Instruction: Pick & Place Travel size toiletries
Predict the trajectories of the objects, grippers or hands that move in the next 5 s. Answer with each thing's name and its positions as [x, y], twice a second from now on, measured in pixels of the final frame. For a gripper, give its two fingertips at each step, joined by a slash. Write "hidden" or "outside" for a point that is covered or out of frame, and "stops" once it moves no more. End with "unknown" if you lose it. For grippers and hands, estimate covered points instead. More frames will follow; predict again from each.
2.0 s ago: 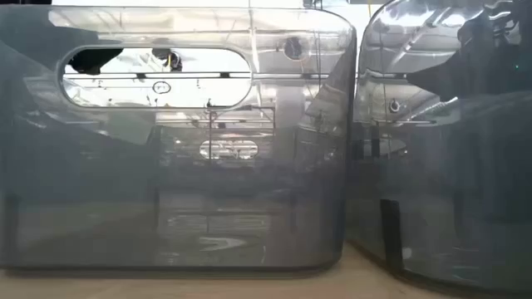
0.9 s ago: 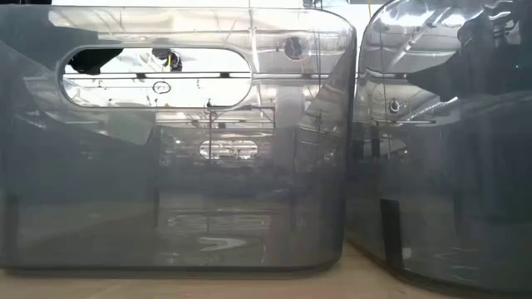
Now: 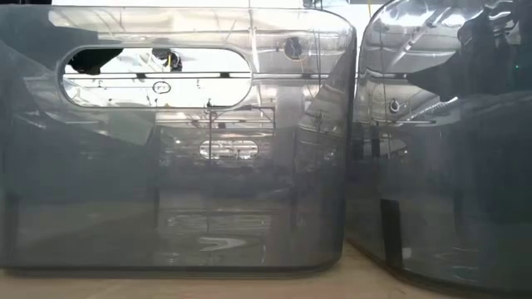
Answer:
robot's right gripper: [405, 76]/[405, 76] [405, 76]/[405, 76] [406, 60]/[406, 60] [405, 43]/[405, 45] [357, 68]/[366, 72] [341, 140]/[353, 141] [345, 166]/[358, 166] [348, 171]/[358, 171] [352, 171]/[356, 171] [351, 159]/[351, 159] [346, 138]/[348, 138]

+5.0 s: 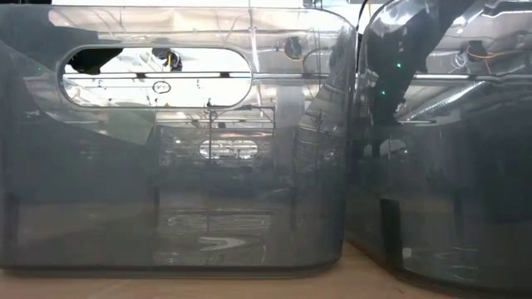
robot's right gripper: [346, 138]/[348, 138] [346, 163]/[358, 162] [352, 178]/[360, 178] [357, 179]/[357, 179] [349, 154]/[349, 154] [350, 95]/[350, 95] [427, 11]/[427, 11] outside outside outside outside

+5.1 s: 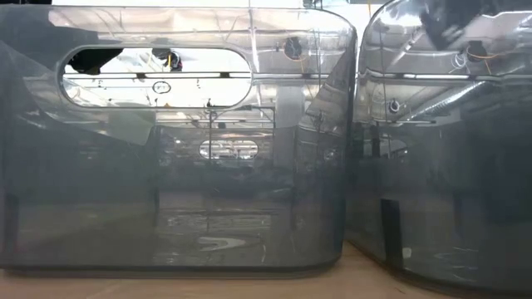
robot's right gripper: outside [346, 42]/[347, 49] [304, 93]/[307, 95] [299, 151]/[304, 151] [307, 161]/[312, 161] [320, 175]/[324, 175] [323, 177]/[325, 177] [325, 177]/[325, 177] [327, 166]/[327, 166] [332, 131]/[332, 131] [368, 117]/[368, 117]

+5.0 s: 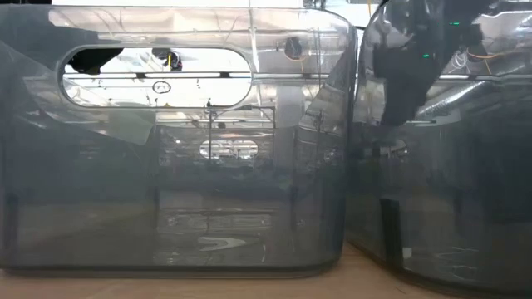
robot's right gripper: [365, 117]/[365, 117] [394, 115]/[394, 115] [408, 119]/[408, 119] [402, 110]/[402, 110] [411, 43]/[411, 43] outside outside outside outside outside outside

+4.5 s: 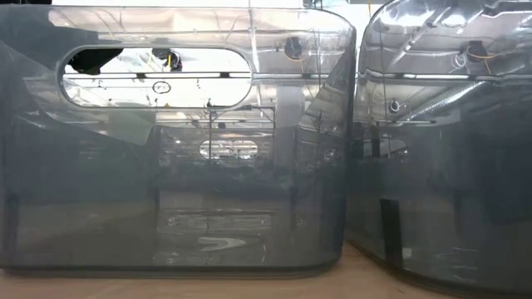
robot's right gripper: outside outside [499, 39]/[483, 51] [423, 63]/[415, 67] [376, 68]/[372, 70] [345, 72]/[343, 73] [341, 55]/[342, 57] [345, 56]/[348, 58] [353, 62]/[356, 65] [334, 44]/[337, 48] [296, 80]/[299, 80]

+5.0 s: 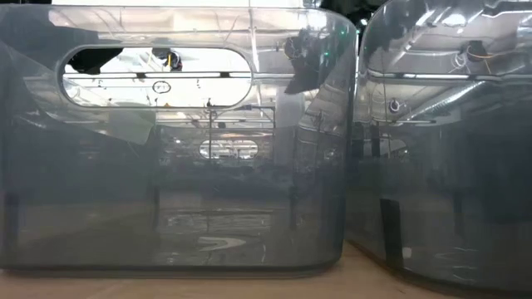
gray translucent plastic bin: [470, 143] [470, 143] [470, 143] [469, 143] [468, 144] [467, 145] [464, 146] [461, 148] [456, 150] stops
robot's right gripper: [296, 80]/[299, 80] [299, 129]/[302, 130] [302, 149]/[313, 152] [302, 153]/[313, 156] [302, 167]/[314, 168] [294, 157]/[306, 160] [296, 157]/[307, 160] [297, 160]/[308, 162] [302, 164]/[304, 164] [302, 157]/[302, 157] [303, 139]/[303, 139]

